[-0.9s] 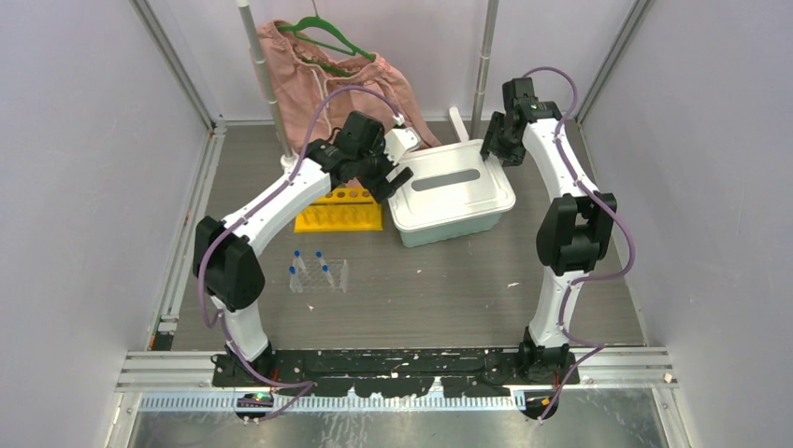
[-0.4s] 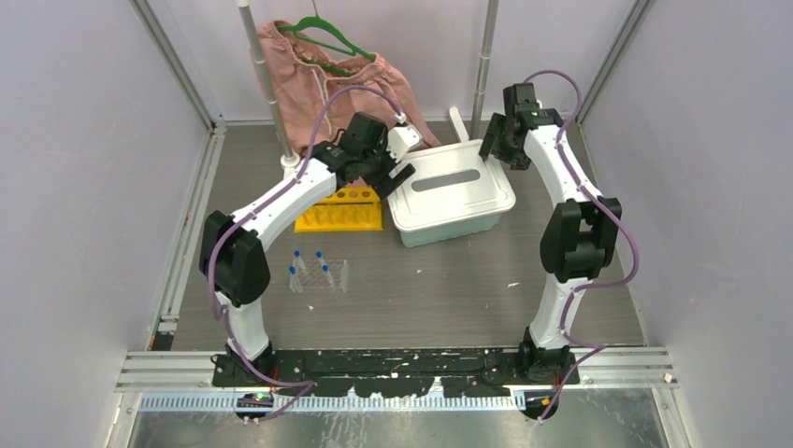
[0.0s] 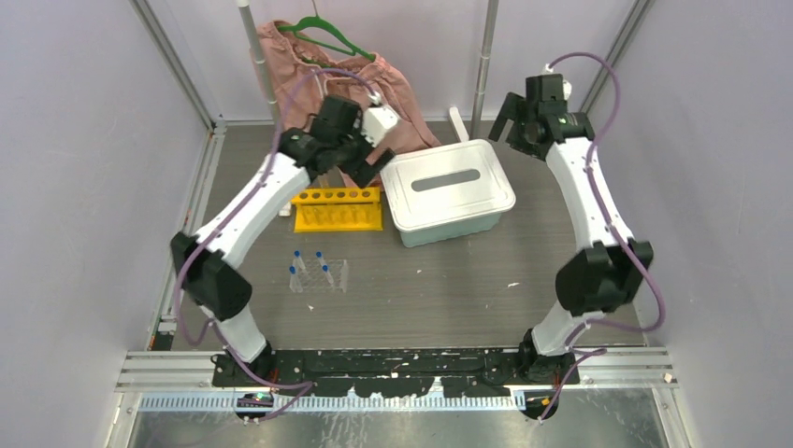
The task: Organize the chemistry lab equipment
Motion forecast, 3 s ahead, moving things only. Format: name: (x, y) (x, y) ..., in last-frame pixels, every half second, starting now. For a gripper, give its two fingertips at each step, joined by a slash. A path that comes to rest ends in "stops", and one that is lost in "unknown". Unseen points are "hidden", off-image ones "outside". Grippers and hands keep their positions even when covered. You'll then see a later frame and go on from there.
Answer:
robot's left gripper: (346, 145)/(373, 173) (217, 211)/(258, 221) (246, 250)/(278, 251) (261, 230)/(290, 229) (267, 222)/(299, 222) stops
robot's right gripper: (496, 138)/(532, 152) (541, 207)/(575, 228) (546, 236)/(576, 259) (542, 224)/(570, 245) (536, 213)/(565, 233) (518, 216)/(550, 229) (518, 212)/(550, 225)

